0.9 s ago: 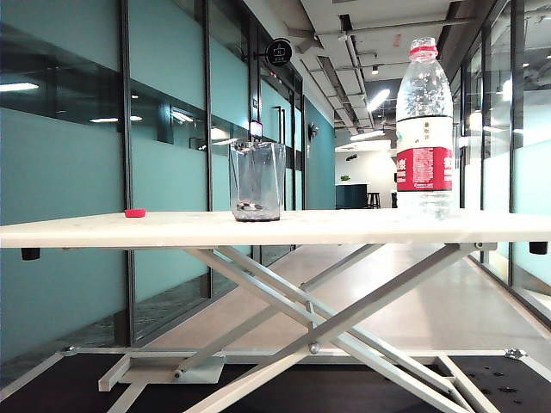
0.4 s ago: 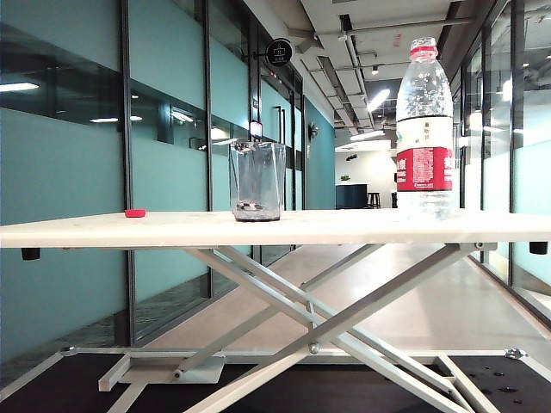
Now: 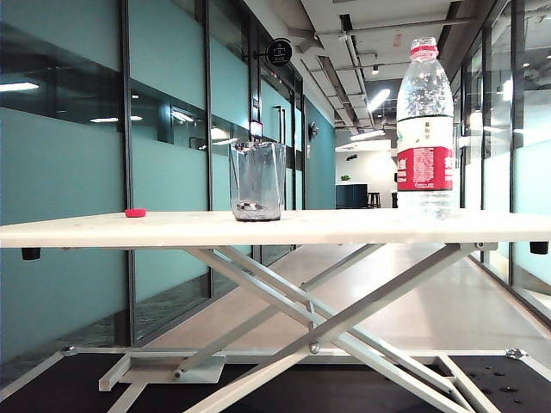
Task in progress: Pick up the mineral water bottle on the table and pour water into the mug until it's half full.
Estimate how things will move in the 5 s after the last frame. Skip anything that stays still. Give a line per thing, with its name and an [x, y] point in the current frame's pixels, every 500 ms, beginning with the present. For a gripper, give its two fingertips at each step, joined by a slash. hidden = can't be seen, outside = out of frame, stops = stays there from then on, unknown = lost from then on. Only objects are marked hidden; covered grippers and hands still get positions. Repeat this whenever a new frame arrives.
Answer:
clear water bottle with red label: [424, 132] [424, 132] [424, 132] [424, 132] [424, 132] [424, 132] [420, 133] [382, 133] [355, 124] [358, 123] [365, 125]
robot's right gripper: outside outside [465, 59]/[526, 66] [416, 146]/[467, 148] [394, 169]/[439, 171] [389, 160]/[431, 162] [397, 160]/[421, 161] [359, 163]/[382, 161] [349, 157]/[369, 140] [366, 153]/[376, 127] [377, 149]/[378, 120]

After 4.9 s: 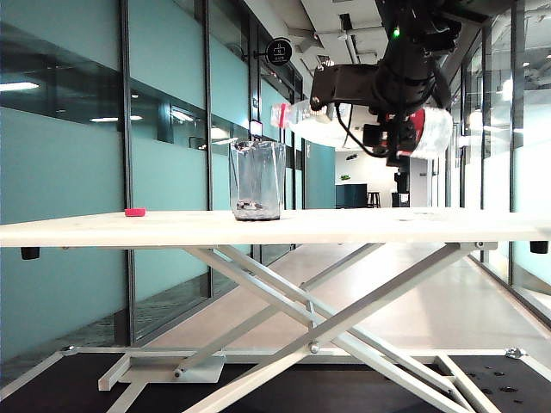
clear water bottle with red label: [365, 126] [366, 124] [366, 119] [364, 113] [367, 119] [377, 124] [380, 134] stops
robot's right gripper: [377, 151]/[379, 123] [379, 143]/[376, 114] [386, 135]/[381, 107] [380, 132]/[377, 103] [343, 154]/[362, 136] [352, 160]/[376, 160] [347, 170]/[390, 171] [382, 112]/[434, 116] [515, 58]/[517, 59] outside outside

